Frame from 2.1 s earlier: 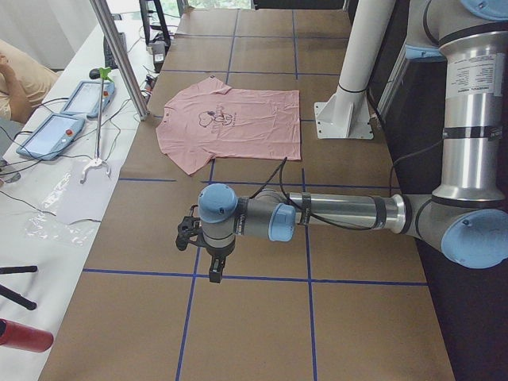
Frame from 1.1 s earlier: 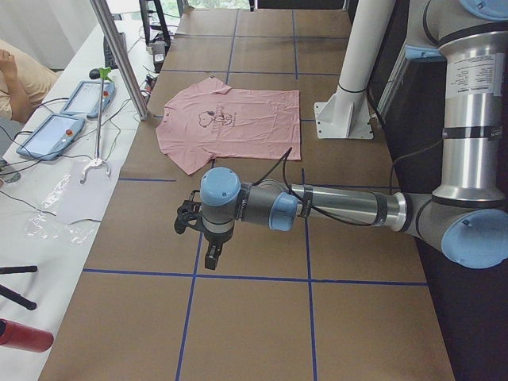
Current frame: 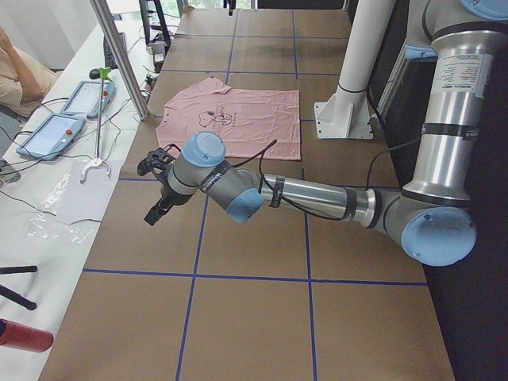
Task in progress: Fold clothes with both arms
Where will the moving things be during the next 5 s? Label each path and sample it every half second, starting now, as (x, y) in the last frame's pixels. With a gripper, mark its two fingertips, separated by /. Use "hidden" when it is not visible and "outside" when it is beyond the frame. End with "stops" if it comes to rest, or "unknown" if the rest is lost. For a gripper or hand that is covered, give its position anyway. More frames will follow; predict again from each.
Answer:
robot's left gripper: (152, 221)/(173, 202) (156, 208)/(178, 190) (163, 205)/(184, 188) stops
robot's right gripper: (231, 17)/(226, 10) (224, 17)/(220, 10) (210, 32)/(211, 26) (205, 58)/(206, 54) (210, 73)/(211, 68) (211, 77)/(212, 72) (211, 79)/(212, 75) (212, 81)/(213, 77) (212, 80)/(212, 79) (209, 80)/(209, 79) (205, 90)/(205, 89)

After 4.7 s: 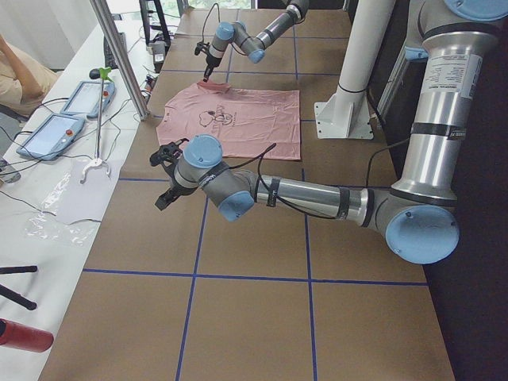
robot's left gripper: (164, 205)/(185, 189) (164, 206)/(185, 189) (164, 206)/(185, 189) (167, 204)/(187, 186) (175, 186)/(187, 169) (178, 175)/(185, 161) (183, 179)/(188, 166) (186, 179)/(189, 168) stops
robot's right gripper: (206, 82)/(206, 82) (205, 93)/(206, 92) (203, 97)/(206, 93) (200, 92)/(203, 82) (203, 60)/(203, 52) (210, 45)/(209, 38) stops

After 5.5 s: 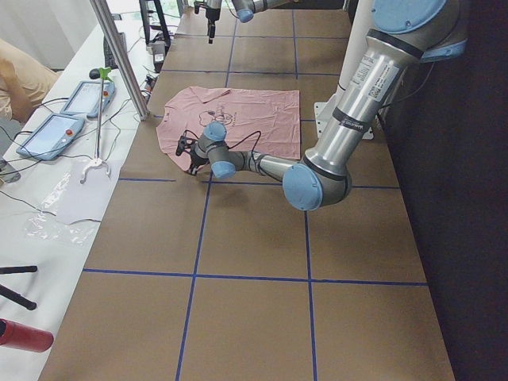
robot's left gripper: (191, 172)/(191, 171) (190, 157)/(190, 157) (194, 138)/(195, 138) (197, 134)/(197, 134) (202, 128)/(204, 118) (228, 126)/(231, 111) (263, 131)/(265, 114) (292, 149)/(290, 136) (297, 159)/(296, 149) (298, 161)/(296, 152) (298, 161)/(297, 154)
robot's right gripper: (211, 45)/(210, 38) (211, 45)/(210, 38) (211, 45)/(210, 38) (211, 46)/(210, 38) (212, 48)/(212, 41) (238, 67)/(240, 61) (278, 82)/(280, 76) (294, 87)/(297, 82) stops

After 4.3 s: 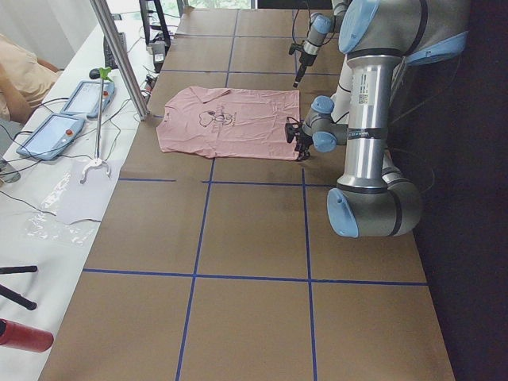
pink t-shirt: (229, 124) (229, 124) (229, 124) (229, 124) (229, 123) (230, 122) (234, 120) (239, 118) (249, 120) (246, 126) (241, 127)
robot's left gripper: (298, 161)/(296, 151) (298, 161)/(297, 153) (298, 159)/(297, 156) (298, 156)/(298, 156) (298, 155)/(298, 155) (298, 155)/(298, 154) (299, 152)/(299, 152) (311, 125)/(311, 124) (323, 100)/(323, 100) (281, 105)/(281, 104) (233, 118)/(233, 118)
robot's right gripper: (295, 87)/(297, 82) (295, 88)/(298, 82) (295, 88)/(298, 82) (296, 89)/(299, 83) (297, 94)/(299, 90) (297, 94)/(299, 91) (297, 91)/(297, 91) (305, 69)/(305, 69) (309, 51)/(309, 51) (280, 54)/(280, 54) (255, 68)/(255, 68)

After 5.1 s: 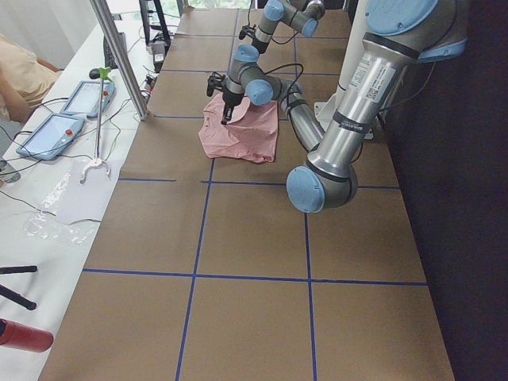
robot's left gripper: (226, 123)/(226, 123) (208, 141)/(208, 141) (206, 152)/(206, 152) (209, 153)/(209, 153) (209, 153)/(209, 153) (209, 155)/(211, 148) (221, 156)/(226, 141) (255, 158)/(255, 145) (261, 158)/(261, 151) (264, 160)/(264, 154) (267, 160)/(267, 157)
robot's right gripper: (250, 71)/(250, 71) (230, 82)/(231, 81) (222, 87)/(222, 86) (219, 85)/(219, 85) (219, 86)/(219, 86) (217, 88)/(219, 83) (219, 81)/(221, 71) stops

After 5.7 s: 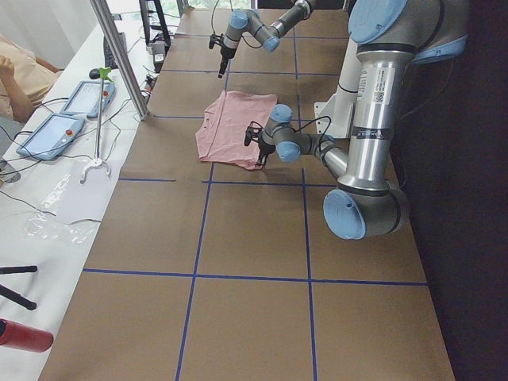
pink t-shirt: (236, 130) (227, 136) (220, 141) (215, 144) (213, 146) (213, 146) (213, 146) (213, 145) (218, 142) (227, 135) (235, 129)
robot's left gripper: (259, 164)/(259, 164) (223, 172)/(223, 172) (179, 178)/(179, 178) (165, 185)/(167, 183) (155, 188)/(167, 176) (156, 188)/(168, 174) (157, 188)/(169, 174) (158, 188)/(170, 174) (159, 188)/(171, 174) stops
robot's right gripper: (220, 78)/(223, 69) (221, 79)/(223, 69) (221, 79)/(223, 69) (220, 80)/(223, 71) (213, 99)/(219, 91) (215, 117)/(220, 111) (218, 120)/(222, 115) (220, 118)/(220, 117) (221, 115)/(221, 115) (241, 108)/(241, 108) (258, 105)/(258, 105)

